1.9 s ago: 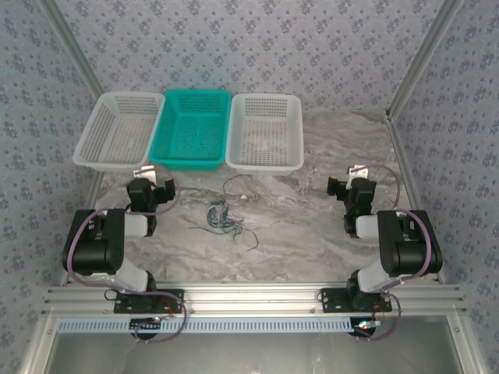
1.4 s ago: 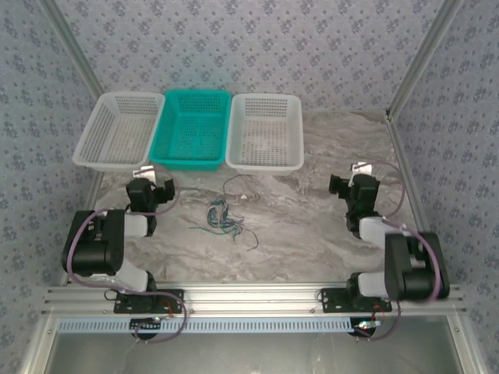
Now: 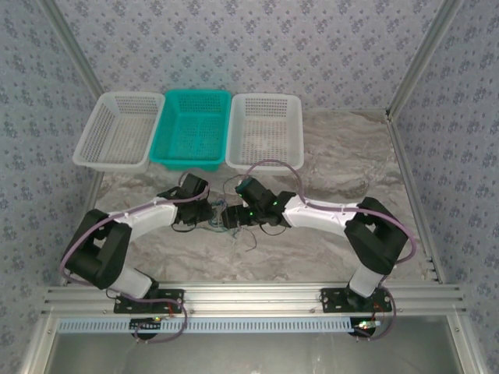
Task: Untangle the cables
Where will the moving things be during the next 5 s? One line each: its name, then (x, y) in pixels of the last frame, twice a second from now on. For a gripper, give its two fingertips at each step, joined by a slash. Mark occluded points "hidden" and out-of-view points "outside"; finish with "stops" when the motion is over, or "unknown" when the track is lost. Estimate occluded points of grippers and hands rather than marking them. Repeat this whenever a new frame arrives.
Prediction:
tangled bundle of thin cables: (225, 218) (227, 220) (245, 221) (249, 220) (244, 218) (233, 218) (223, 219) (221, 218) stops
robot's left gripper: (203, 215)/(208, 213) (201, 214)/(202, 214) (213, 208)/(226, 205) (236, 204)/(237, 204) (215, 213)/(215, 213) (184, 212)/(185, 212) (174, 213)/(191, 206) (211, 196)/(225, 188) (234, 211)/(240, 203) (210, 191)/(211, 191) (190, 166)/(190, 165)
robot's right gripper: (227, 219)/(249, 216) (248, 214)/(248, 214) (257, 211)/(257, 211) (259, 212)/(259, 212) (303, 211)/(303, 211) (337, 201)/(338, 202) (302, 198)/(303, 198) (252, 212)/(252, 212) (236, 215)/(237, 214) (233, 206)/(233, 206) (254, 215)/(264, 209)

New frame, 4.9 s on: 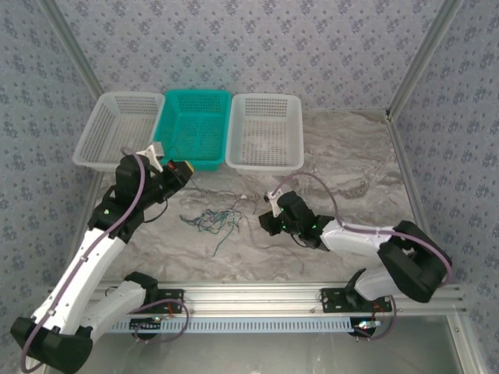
tangled bundle of thin cables: (218, 218) (218, 221) (232, 215) (258, 203) (280, 197) (264, 206) (255, 203) (258, 215) (264, 240) stops
robot's left gripper: (190, 167)/(191, 167) (184, 150)/(184, 150) (145, 141)/(146, 141) (80, 150)/(81, 149) (105, 176)/(106, 175) (160, 219)/(172, 209) (195, 199)/(214, 204) (208, 198)/(227, 218) (213, 201)/(232, 218) (217, 201)/(234, 213) (193, 217)/(215, 227)
robot's right gripper: (260, 217)/(264, 215) (222, 209)/(235, 199) (232, 217)/(234, 216) (279, 201)/(281, 200) (310, 193)/(311, 194) (285, 197)/(286, 196) (269, 190)/(270, 189) (265, 204)/(265, 202) (281, 236)/(280, 235) (285, 237)/(284, 236) (285, 238)/(284, 237)

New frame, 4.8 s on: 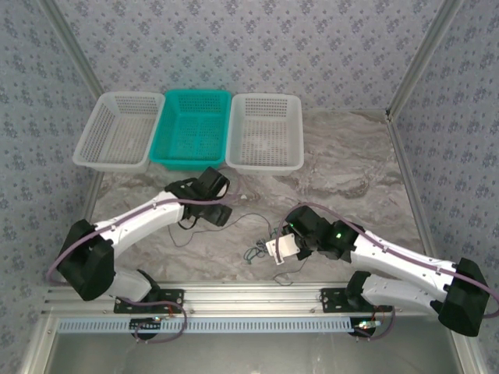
tangled bundle of thin cables: (262, 242) (262, 242) (261, 241) (251, 234) (241, 227) (237, 225) (245, 221) (255, 209) (261, 207) (265, 214) (267, 217)
robot's left gripper: (203, 203)/(223, 214) (194, 232)/(206, 237) (185, 203)/(185, 203) (138, 170)/(138, 169) (169, 172)/(169, 172) (160, 167)/(161, 167) (131, 173)/(132, 173) (147, 192)/(151, 190) (185, 193)/(198, 196) (239, 198)/(250, 213) (251, 208)/(257, 222)
robot's right gripper: (285, 238)/(285, 237) (285, 238)/(284, 236) (283, 229)/(282, 228) (275, 220)/(276, 215) (249, 217)/(259, 199) (225, 225)/(234, 214) (245, 217)/(246, 217) (273, 189)/(273, 189) (273, 190)/(274, 189) (267, 203)/(267, 202) (266, 207)/(266, 207)

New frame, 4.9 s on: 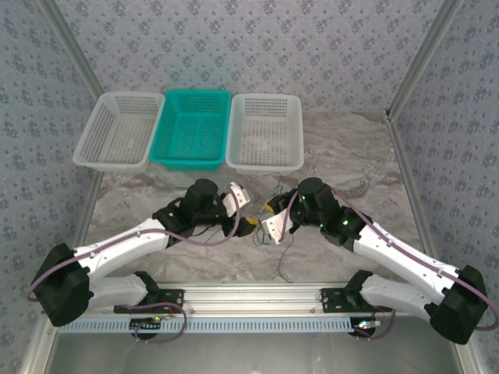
tangled bundle of thin cables: (268, 220) (260, 207) (258, 196) (263, 195) (263, 201) (263, 207) (262, 212) (263, 209) (270, 203) (296, 195) (300, 191)
robot's left gripper: (251, 206)/(258, 222) (257, 215)/(257, 216) (220, 184)/(221, 184) (147, 169)/(148, 169) (212, 183)/(223, 190) (228, 181)/(241, 197) (246, 183)/(255, 201) (257, 191)/(258, 193) (234, 173)/(234, 173) (176, 164)/(177, 164) (208, 181)/(217, 185)
robot's right gripper: (266, 207)/(266, 206) (265, 206)/(265, 206) (262, 193)/(262, 193) (317, 181)/(317, 181) (299, 184)/(300, 183) (278, 199)/(278, 199) (274, 205)/(274, 205) (272, 209)/(272, 208) (282, 198)/(282, 198) (319, 195)/(320, 195) (312, 188)/(312, 188)

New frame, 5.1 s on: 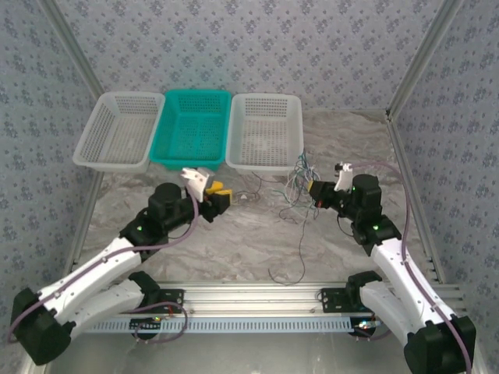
tangled bundle of thin cables: (297, 187) (294, 180) (292, 178) (304, 189) (307, 196) (298, 198) (292, 197) (287, 195) (282, 192) (279, 192) (276, 192)
robot's left gripper: (222, 185)/(231, 191) (274, 195)/(281, 202) (286, 204)/(286, 204) (258, 184)/(259, 184) (216, 184)/(216, 184) (192, 178)/(192, 178) (154, 145)/(154, 145) (134, 159)/(134, 159) (184, 201)/(184, 201) (180, 204)/(199, 203) (254, 197)/(267, 210)
robot's right gripper: (310, 183)/(310, 183) (303, 175)/(303, 175) (301, 171)/(301, 172) (328, 182)/(328, 183) (332, 193)/(332, 193) (318, 200)/(319, 200) (318, 178)/(318, 177) (327, 174)/(327, 174) (302, 175)/(303, 175) (295, 175)/(295, 175) (291, 174)/(292, 173)

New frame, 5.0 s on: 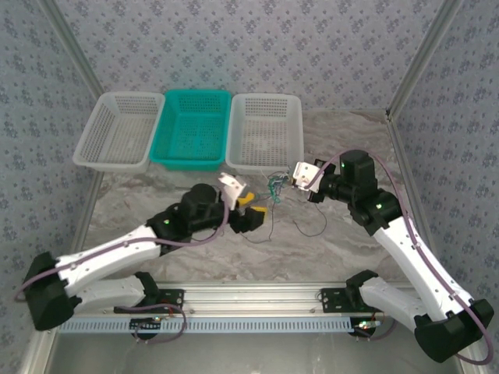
tangled bundle of thin cables: (276, 192) (275, 190) (273, 189) (276, 192) (277, 197) (265, 199) (256, 203) (250, 204) (252, 210) (256, 211) (261, 207)
robot's left gripper: (253, 197)/(266, 209) (273, 193)/(285, 208) (278, 193)/(280, 195) (220, 164)/(220, 164) (212, 169)/(220, 172) (266, 208)/(276, 217) (265, 192)/(265, 192) (257, 191)/(257, 191) (256, 201)/(256, 202) (260, 207)/(260, 207) (226, 186)/(226, 186)
robot's right gripper: (292, 174)/(292, 173) (290, 171)/(290, 171) (290, 168)/(290, 167) (308, 168)/(308, 168) (295, 177)/(295, 177) (287, 180)/(287, 180) (289, 187)/(292, 183) (287, 204)/(308, 198) (276, 217)/(293, 215) (250, 210)/(260, 197) (255, 194)/(256, 193)

